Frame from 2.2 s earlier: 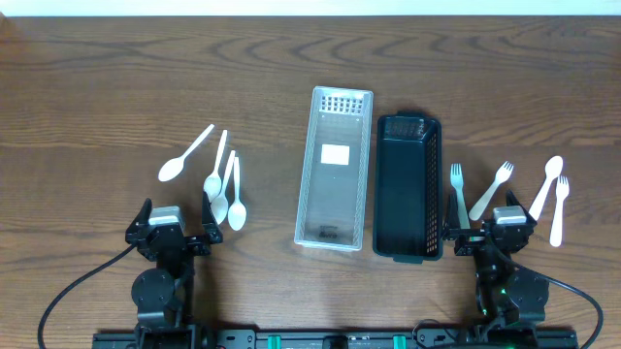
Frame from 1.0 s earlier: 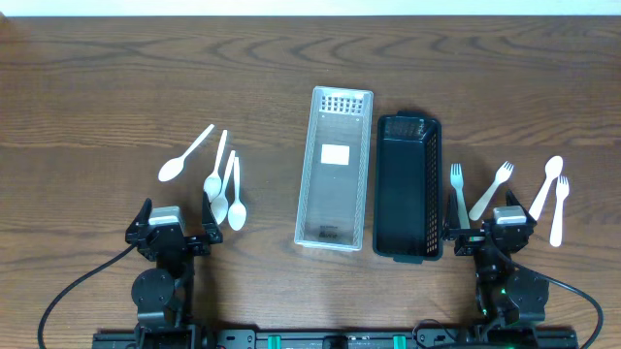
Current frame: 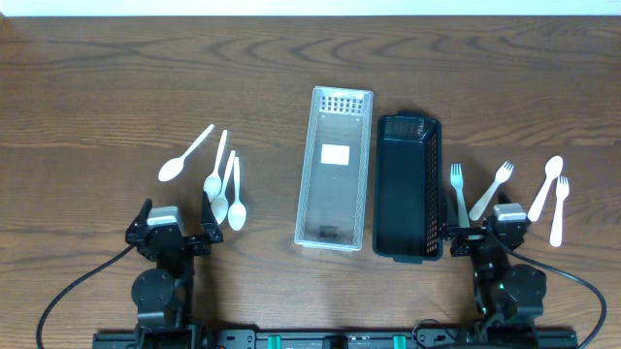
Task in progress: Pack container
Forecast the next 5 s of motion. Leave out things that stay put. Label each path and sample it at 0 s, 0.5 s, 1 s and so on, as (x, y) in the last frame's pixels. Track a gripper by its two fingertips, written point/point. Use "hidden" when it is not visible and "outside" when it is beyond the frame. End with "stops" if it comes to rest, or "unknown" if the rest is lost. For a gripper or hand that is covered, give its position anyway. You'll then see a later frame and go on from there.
black plastic basket: (408, 187) (408, 187) (408, 187) (404, 186) (395, 184) (388, 182) stops
robot's left gripper: (151, 201)/(203, 194) (134, 195)/(191, 184) (148, 191)/(202, 182) (155, 194)/(206, 185) stops
robot's right gripper: (445, 196)/(496, 194) (449, 178)/(502, 179) (476, 192)/(477, 193) (465, 209)/(465, 209) (430, 186)/(430, 186) (421, 166)/(426, 167) (472, 142)/(522, 159) (496, 157)/(538, 183) (475, 163)/(514, 185) (479, 165)/(510, 182) (498, 170)/(514, 180)

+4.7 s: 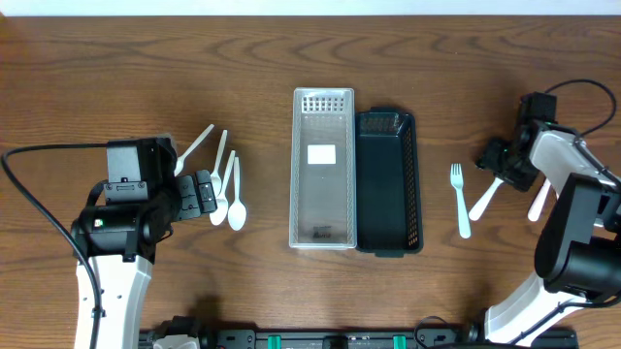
white plastic fork: (491, 191) (493, 192) (493, 192) (455, 156) (397, 169) (384, 186) (379, 193) stops
robot's right gripper: (487, 166)/(512, 180) (500, 171)/(511, 178) (501, 171)/(510, 176) (480, 102)/(491, 106) (386, 139)/(396, 139) (370, 157)/(396, 156) (451, 122)/(508, 129) (472, 162)/(526, 169) (453, 188)/(499, 190) (443, 195)/(488, 192) (453, 196)/(475, 194)

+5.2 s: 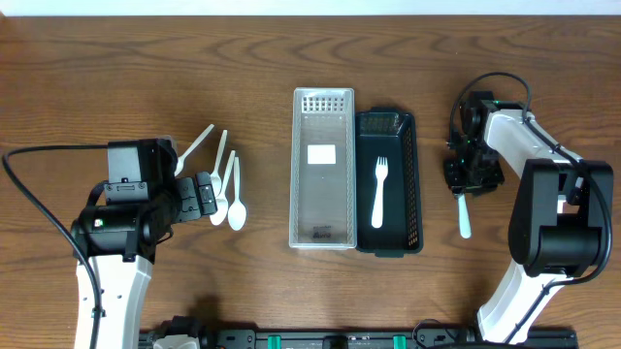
mint green plastic fork: (462, 201) (466, 201) (460, 141) (431, 153) (397, 186) (383, 200) stops
white wide-handled spoon: hidden hidden (545, 187) (545, 187) (545, 187) (545, 187) (545, 187) (545, 187) (545, 187) (540, 184) (534, 181)
robot's right gripper: (457, 196)/(472, 195) (464, 196)/(467, 195) (459, 131)/(462, 131) (399, 145)/(402, 145) (372, 167)/(390, 166) (477, 94)/(518, 107) (530, 165)/(567, 191) (525, 169)/(562, 194) (515, 175)/(552, 198) (523, 175)/(546, 189) (532, 181)/(536, 183)

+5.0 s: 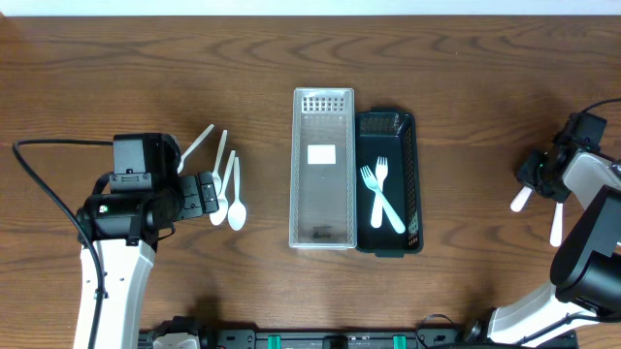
white wide-handled spoon: (535, 181) (523, 184) (478, 179) (432, 173) (391, 168) stops
robot's right gripper: (532, 180)/(537, 184) (523, 185)/(524, 186) (447, 121)/(449, 121) (381, 166)/(383, 166) (386, 141)/(413, 140) (585, 129)/outside (563, 176)/(607, 205) (548, 185)/(590, 211) (550, 185)/(583, 203) (558, 189)/(573, 197) (560, 189)/(569, 194)

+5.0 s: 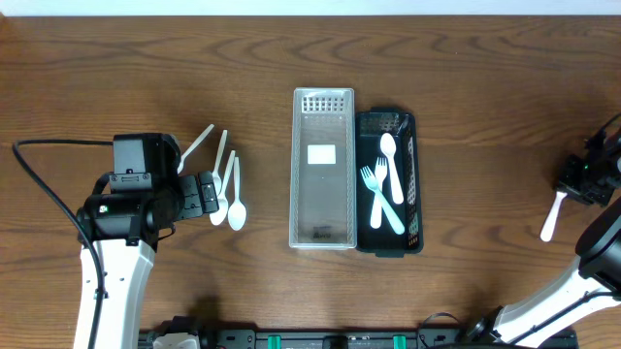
white plastic fork: (556, 207) (499, 166) (444, 139) (400, 173) (392, 184) stops
robot's left gripper: (158, 198)/(209, 190) (158, 198)/(209, 189) (158, 198)/(209, 190) (158, 198)/(209, 190) (158, 198)/(209, 190) (130, 132)/(189, 135) (143, 118)/(190, 128) (160, 138)/(200, 148) (152, 148)/(192, 155) (158, 154)/(197, 161) (165, 155)/(191, 159)
robot's right gripper: (559, 189)/(569, 194) (546, 142)/(556, 147) (418, 116)/(429, 117) (379, 156)/(389, 156) (371, 143)/(403, 140) (452, 104)/(508, 110) (466, 117)/(522, 124) (486, 117)/(543, 128) stops

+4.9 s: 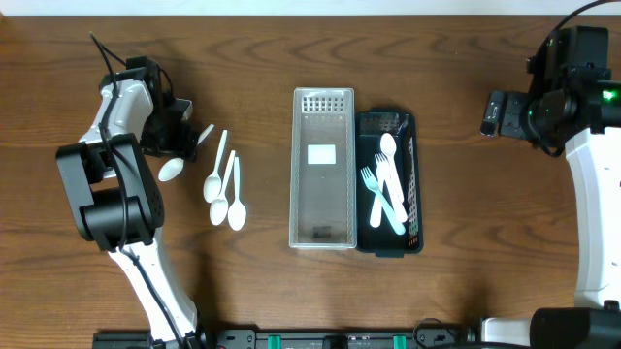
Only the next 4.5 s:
white thin-handled spoon: (184, 155) (180, 153) (178, 153) (203, 133) (283, 137) (310, 167) (308, 175) stops
robot's left gripper: (163, 155)/(193, 160) (174, 156)/(183, 158) (179, 156)/(180, 156) (199, 112)/(200, 113) (288, 129)/(289, 129) (313, 162)/(314, 162) (291, 159)/(323, 168) (195, 120)/(238, 120) (215, 177)/(251, 175) (224, 185)/(258, 183)

